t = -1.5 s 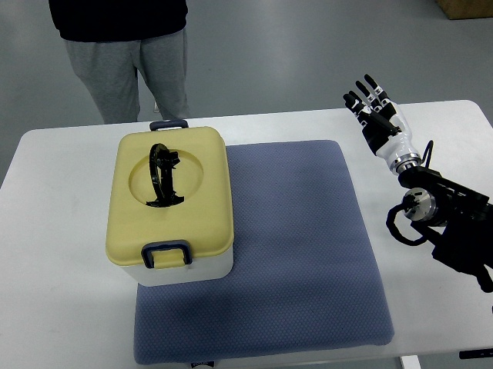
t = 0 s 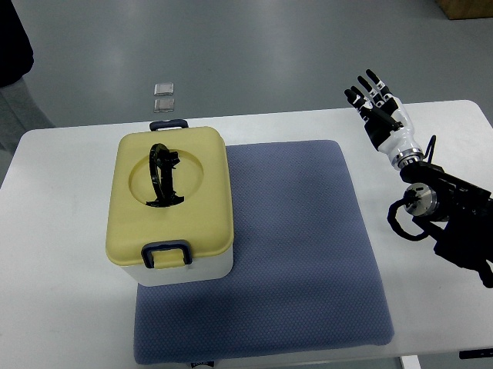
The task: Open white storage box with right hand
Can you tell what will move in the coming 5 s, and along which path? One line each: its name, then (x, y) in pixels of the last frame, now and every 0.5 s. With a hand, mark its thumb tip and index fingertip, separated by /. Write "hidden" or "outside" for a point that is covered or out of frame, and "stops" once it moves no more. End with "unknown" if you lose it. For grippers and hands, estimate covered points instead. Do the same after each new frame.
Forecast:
yellow lid with black handle: (170, 194) (170, 194) (170, 194) (170, 194) (170, 194) (170, 194) (170, 195) (172, 195) (171, 193) (167, 187) (201, 164)
white and black robot hand: (346, 91)/(352, 87) (314, 68)/(324, 64) (231, 80)/(226, 30) (204, 135)/(128, 95) (174, 165)/(91, 155) (195, 172)/(131, 169) (183, 184)/(140, 188) (181, 183)/(152, 188) (176, 178)/(156, 185) (167, 168)/(147, 177) (201, 147)/(186, 147)

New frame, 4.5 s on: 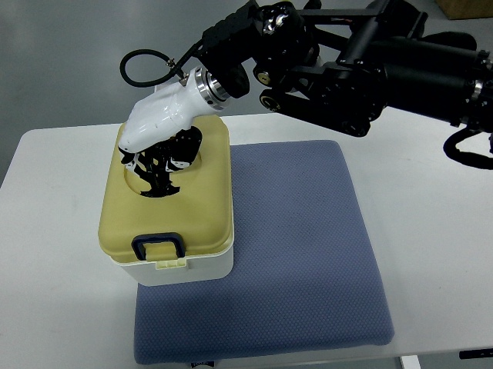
yellow lid with black handle: (167, 187) (201, 165) (235, 142) (294, 133) (312, 155) (316, 181) (308, 195) (300, 208) (299, 212) stops
white and black robot hand: (167, 168)/(146, 178) (201, 148)/(186, 147) (235, 127)/(226, 117) (312, 109)/(297, 107) (331, 132)/(314, 129) (332, 160)/(316, 156) (322, 175)/(305, 173) (312, 191)/(294, 190) (305, 185)/(279, 166) (298, 175)/(262, 131) (302, 111)/(308, 88)

